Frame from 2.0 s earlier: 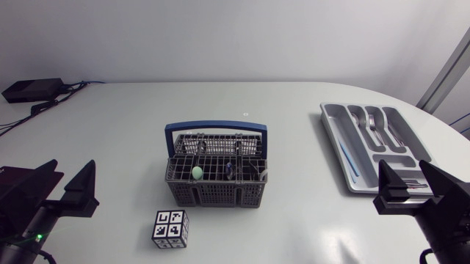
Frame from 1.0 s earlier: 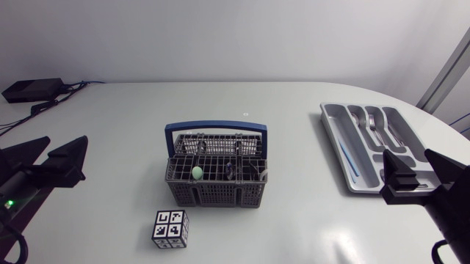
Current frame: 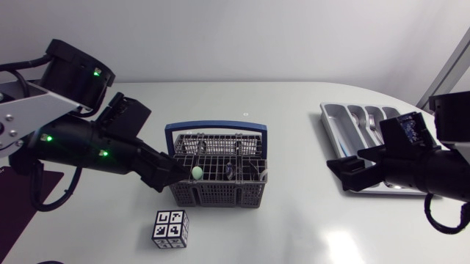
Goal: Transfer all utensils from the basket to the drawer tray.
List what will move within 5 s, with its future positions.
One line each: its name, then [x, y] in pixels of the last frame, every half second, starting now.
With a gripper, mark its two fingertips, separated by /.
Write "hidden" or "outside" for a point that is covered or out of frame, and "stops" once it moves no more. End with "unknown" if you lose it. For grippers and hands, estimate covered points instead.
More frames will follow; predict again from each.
light green plastic spoon: [198, 180] [198, 180] [198, 180] [200, 178] [205, 171] [211, 164] [251, 222] [257, 228] [263, 232] [277, 230] [327, 207]
robot's left gripper: [167, 161]/[191, 176] [187, 170]/[204, 178] [194, 169]/[203, 173] [197, 167]/[197, 168] [181, 147]/[182, 148] [198, 156]/[199, 156] [239, 220]/[240, 220] [248, 226]/[249, 227] [248, 222]/[249, 223] [226, 135]/[241, 149] [219, 138]/[239, 150]
robot's right gripper: [324, 165]/[357, 155] [316, 170]/[345, 160] [316, 170]/[344, 159] [317, 169]/[345, 157] [320, 175]/[348, 160] [310, 181]/[337, 155] [268, 248]/[280, 195] [252, 244]/[256, 214] [251, 232]/[252, 227] [278, 229]/[278, 229] [348, 182]/[348, 182]

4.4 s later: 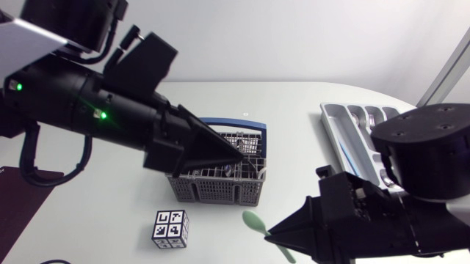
light green plastic spoon: [267, 235] [317, 212] [367, 189] [417, 166] [413, 175] [409, 184] stops
metal spoon: [228, 175] [228, 175] [228, 175] [228, 175] [228, 175] [228, 175] [228, 175] [228, 175] [228, 165] [224, 142] [244, 164]
robot's left gripper: [231, 149]/[245, 164] [219, 133]/[238, 144] [219, 145]/[238, 156] [217, 151]/[236, 163] [218, 156]/[237, 167] [218, 163]/[236, 174] [220, 165]/[235, 173] [227, 164]/[234, 167] [231, 157]/[231, 157] [224, 137]/[224, 137] [241, 144]/[241, 144]
robot's right gripper: [264, 240]/[264, 240] [338, 187]/[338, 187] [381, 178]/[381, 178] [413, 167]/[413, 167] [415, 182]/[415, 181] [415, 198]/[415, 170] [394, 193]/[400, 158] [357, 208]/[364, 169] [332, 210]/[340, 173] [317, 201]/[325, 161] [275, 204]/[282, 159]

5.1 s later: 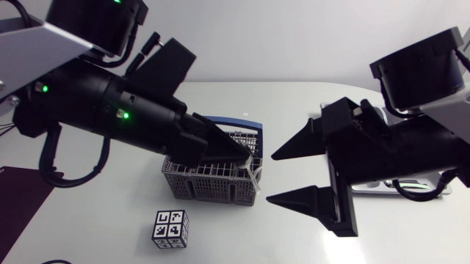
metal spoon: [249, 171] [253, 179] [256, 188] [301, 184] [357, 177] [402, 168] [413, 169] [407, 181] [406, 181] [405, 181] hidden
robot's left gripper: [248, 157]/[248, 157] [255, 170]/[255, 170] [252, 171]/[255, 174] [231, 129]/[248, 141] [238, 143]/[248, 167] [245, 159]/[243, 184] [243, 152]/[238, 175] [247, 151]/[241, 172] [250, 155]/[246, 166] [249, 163]/[249, 164] [249, 151]/[249, 151]
robot's right gripper: [265, 204]/[272, 159] [247, 198]/[250, 172] [251, 198]/[251, 196] [296, 202]/[296, 202] [364, 186]/[364, 186] [398, 177]/[398, 177] [418, 170]/[418, 170] [414, 191]/[418, 174] [400, 190]/[405, 160] [352, 190]/[357, 155] [325, 197]/[330, 161]

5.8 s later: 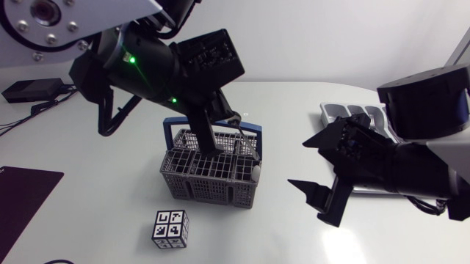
metal spoon: [243, 136] [264, 146] [272, 153] [302, 159] [331, 166] [360, 172] [396, 178] [411, 181] stops
robot's left gripper: [232, 114]/[232, 114] [245, 125]/[245, 125] [251, 132]/[251, 132] [249, 132]/[253, 135] [232, 102]/[253, 111] [229, 155]/[243, 176] [231, 179]/[241, 204] [227, 174]/[241, 197] [221, 181]/[235, 203] [219, 185]/[232, 206] [215, 187]/[228, 207]
robot's right gripper: [288, 185]/[305, 146] [263, 164]/[281, 133] [260, 151]/[268, 138] [262, 148]/[263, 147] [282, 163]/[282, 162] [345, 174]/[345, 174] [390, 179]/[390, 179] [403, 183]/[403, 183] [407, 187]/[406, 177] [382, 182]/[384, 163] [305, 184]/[314, 166]

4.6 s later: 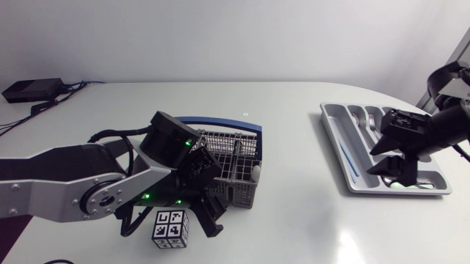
white butter knife: [253, 180] [253, 180] [253, 180] [254, 177] [256, 174] [257, 170] [268, 152] [335, 150] [382, 160] [414, 166] [429, 171]
robot's left gripper: [218, 185]/[231, 206] [214, 187]/[227, 208] [216, 183]/[229, 203] [217, 180]/[230, 200] [221, 180]/[234, 201] [220, 179]/[234, 201] [222, 181]/[236, 203] [220, 183]/[234, 206] [220, 158]/[233, 173] [225, 157]/[231, 162] [214, 147]/[220, 152]
robot's right gripper: [367, 176]/[370, 157] [296, 187]/[307, 169] [255, 175]/[272, 165] [249, 171]/[258, 168] [254, 171]/[255, 170] [260, 161]/[260, 161] [274, 142]/[274, 142] [327, 145]/[327, 145] [384, 158]/[384, 158] [414, 166]/[414, 166] [438, 163]/[438, 163]

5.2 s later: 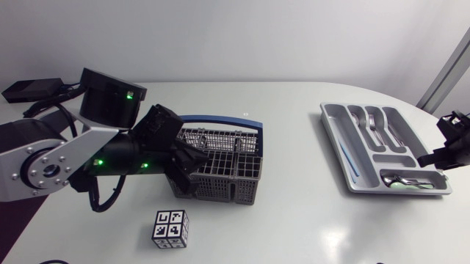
white butter knife: [430, 175] [420, 183] [420, 178] [422, 183] stops
robot's left gripper: [204, 154]/[210, 160] [187, 159]/[192, 165] [177, 161]/[182, 166] [164, 160]/[169, 165] [159, 159]/[164, 163] [160, 162]/[164, 167] stops
robot's right gripper: [435, 168]/[435, 168] [402, 174]/[402, 174] [407, 164]/[407, 164] [402, 178]/[413, 174] [398, 182]/[425, 173] [440, 187]/[446, 187] [451, 195]/[452, 195] [443, 187]/[443, 187] [447, 185]/[447, 185] [450, 194]/[450, 194] [444, 200]/[444, 200]

